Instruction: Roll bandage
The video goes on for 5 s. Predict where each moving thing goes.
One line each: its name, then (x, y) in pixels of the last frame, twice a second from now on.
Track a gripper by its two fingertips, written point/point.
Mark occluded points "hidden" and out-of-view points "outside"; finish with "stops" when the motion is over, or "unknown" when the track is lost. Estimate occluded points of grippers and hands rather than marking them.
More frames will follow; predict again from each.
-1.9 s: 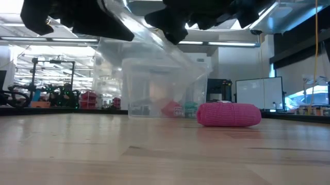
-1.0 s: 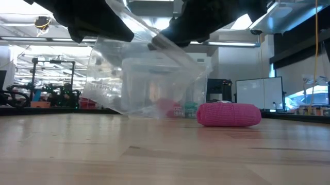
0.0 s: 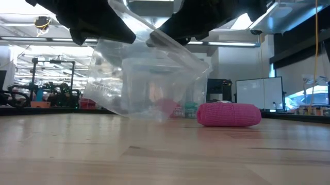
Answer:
clear plastic zip bag: (140, 68) (150, 73) (148, 76) (146, 79) (145, 78) (143, 76) (143, 75) (144, 76) (145, 74) (146, 73) (148, 73)
robot's left gripper: (135, 40)/(135, 40) (138, 46)/(138, 46) (138, 49)/(139, 48) (118, 19)/(120, 5) (125, 36)/(127, 29) (128, 34)/(129, 32) (129, 33)/(129, 33) (129, 33)/(129, 33) (129, 33)/(129, 33) (132, 28)/(132, 28) (132, 28)/(132, 28)
robot's right gripper: (152, 39)/(149, 45) (153, 48)/(153, 48) (153, 53)/(153, 53) (160, 64)/(160, 64) (155, 58)/(155, 58) (155, 57)/(155, 57) (153, 54)/(153, 54) (154, 52)/(152, 57) (142, 11)/(141, 20) (129, 20)/(129, 24) (129, 22)/(129, 23)

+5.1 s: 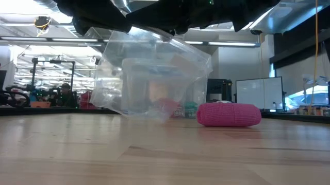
clear plastic zip bag: (148, 73) (121, 75) (130, 79) (129, 79) (129, 79) (129, 79) (129, 79) (136, 83) (144, 87) (150, 90) (149, 90)
robot's left gripper: (132, 28)/(132, 28) (129, 21)/(129, 21) (130, 15)/(131, 12) (134, 29)/(136, 19) (135, 29)/(137, 21) (134, 29)/(135, 26) (136, 27)/(136, 27) (136, 25)/(136, 25) (131, 47)/(132, 43) (143, 55)/(145, 51) (146, 56)/(146, 55)
robot's right gripper: (129, 22)/(129, 23) (136, 35)/(136, 35) (137, 36)/(137, 37) (136, 34)/(136, 36) (136, 36)/(136, 37) (136, 35)/(136, 36) (137, 39)/(137, 40) (157, 74)/(157, 75) (150, 65)/(150, 66) (148, 62)/(148, 63) (147, 61)/(147, 62)

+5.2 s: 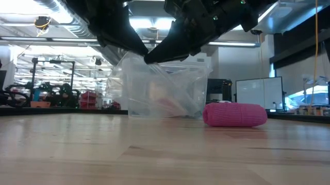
clear plastic zip bag: (148, 90) (144, 89) (139, 88) (135, 88) (135, 89) (136, 90) (136, 89) (136, 92) (137, 93) (140, 93) (141, 94)
robot's left gripper: (146, 52)/(146, 52) (128, 52)/(128, 52) (134, 50)/(134, 50) (131, 52)/(131, 52) (129, 57)/(129, 57) (131, 55)/(131, 55) (134, 49)/(134, 49) (138, 56)/(138, 56) (137, 57)/(137, 57) (139, 57)/(139, 57) (140, 58)/(140, 58)
robot's right gripper: (148, 61)/(148, 62) (175, 94)/(174, 94) (168, 83)/(168, 83) (174, 76)/(168, 76) (180, 76)/(169, 81) (180, 76)/(170, 82) (198, 67)/(177, 72) (157, 73)/(153, 72) (159, 77)/(156, 72) (158, 92)/(155, 86) (174, 76)/(166, 72)

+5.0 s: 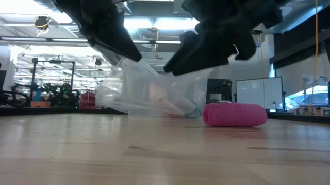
clear plastic zip bag: (141, 94) (133, 94) (142, 93) (148, 92) (142, 93) (140, 93) stops
robot's right gripper: (174, 76)/(166, 72) (161, 81)/(157, 77) (157, 66)/(152, 65) (150, 80)/(148, 77) (155, 67)/(153, 64) (157, 77)/(155, 72) (158, 86)/(155, 79) (160, 83)/(158, 75) (161, 88)/(157, 80) (161, 74)/(159, 68) (161, 84)/(159, 76)

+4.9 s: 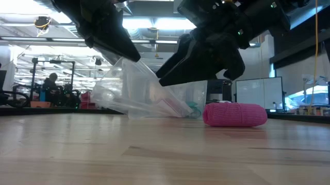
clear plastic zip bag: (138, 93) (141, 94) (145, 95) (148, 96) (136, 99) (126, 102) (127, 101) (130, 98) (138, 94) (133, 94) (127, 98)
robot's left gripper: (139, 59)/(139, 59) (144, 54)/(144, 54) (147, 62)/(147, 62) (150, 46)/(152, 43) (147, 75)/(155, 67) (143, 90)/(151, 85) (144, 95)/(149, 92) (138, 83)/(138, 83) (151, 62)/(151, 62) (152, 70)/(155, 68) (141, 93)/(148, 88)
robot's right gripper: (161, 84)/(158, 76) (159, 83)/(157, 77) (158, 82)/(157, 80) (162, 88)/(162, 88) (152, 89)/(152, 89) (152, 89)/(152, 89) (152, 91)/(152, 90) (154, 93)/(154, 93) (151, 88)/(151, 88) stops

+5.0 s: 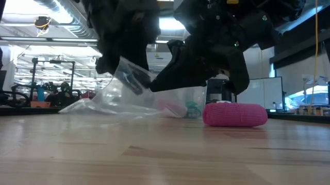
clear plastic zip bag: (127, 98) (127, 102) (133, 102) (130, 88) (138, 82) (141, 79) (148, 83) (156, 86) (154, 83) (151, 78) (148, 76)
robot's left gripper: (141, 93)/(148, 88) (139, 107)/(146, 102) (140, 104)/(140, 104) (153, 71)/(153, 71) (156, 56)/(156, 56) (158, 56)/(158, 56) (156, 57)/(156, 57) (156, 57)/(156, 57) (156, 57)/(156, 57) (158, 58)/(158, 58) (160, 55)/(160, 55)
robot's right gripper: (151, 89)/(151, 88) (152, 89)/(152, 89) (151, 89)/(151, 89) (155, 94)/(155, 94) (157, 96)/(157, 96) (153, 91)/(153, 91) (154, 92)/(153, 91) (169, 57)/(163, 59) (156, 48)/(156, 47) (157, 68)/(156, 68) (153, 71)/(153, 70)

